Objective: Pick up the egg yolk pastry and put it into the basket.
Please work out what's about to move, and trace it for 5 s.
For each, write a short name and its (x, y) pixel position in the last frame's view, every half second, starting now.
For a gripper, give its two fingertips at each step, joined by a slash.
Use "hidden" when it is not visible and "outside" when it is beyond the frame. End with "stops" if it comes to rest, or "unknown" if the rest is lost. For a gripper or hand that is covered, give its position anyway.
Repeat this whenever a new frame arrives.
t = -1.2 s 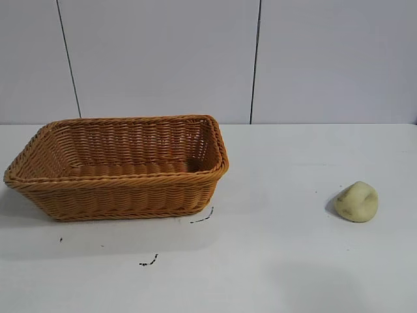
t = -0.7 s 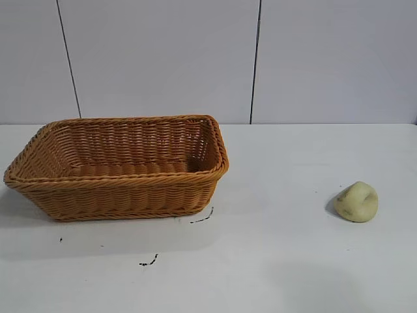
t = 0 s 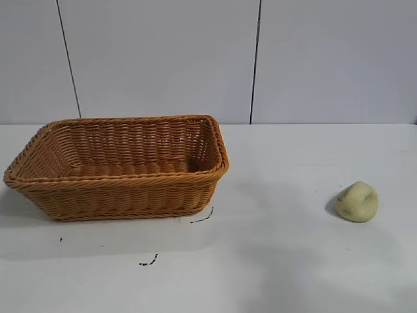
pale yellow egg yolk pastry: (356, 202) (356, 202) (356, 202) (356, 202) (356, 202) (356, 202) (356, 202) (360, 186) (331, 107) (271, 47) (201, 80)
black robot gripper: outside outside outside (363, 131)/(415, 124) (341, 169)/(405, 162) (325, 194)/(386, 189) (335, 210)/(382, 205) (357, 195)/(377, 186) (330, 116)/(349, 101) (269, 57)/(287, 41) (200, 91)/(215, 77)

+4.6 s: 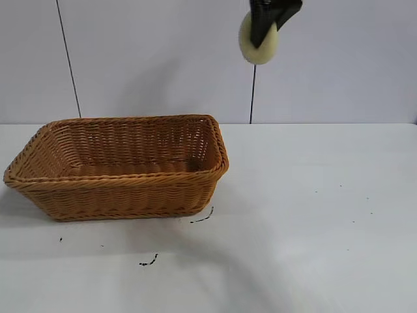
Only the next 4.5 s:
pale yellow egg yolk pastry: (258, 38) (186, 91) (132, 139) (133, 165) stops
black robot gripper: (256, 48)/(274, 33) (185, 101)/(201, 88) (127, 147)/(149, 135) (113, 152)/(166, 140) (140, 96)/(200, 87) (249, 84)/(306, 79) (320, 81)/(379, 79) (358, 58)/(405, 57) (386, 31)/(416, 29) outside

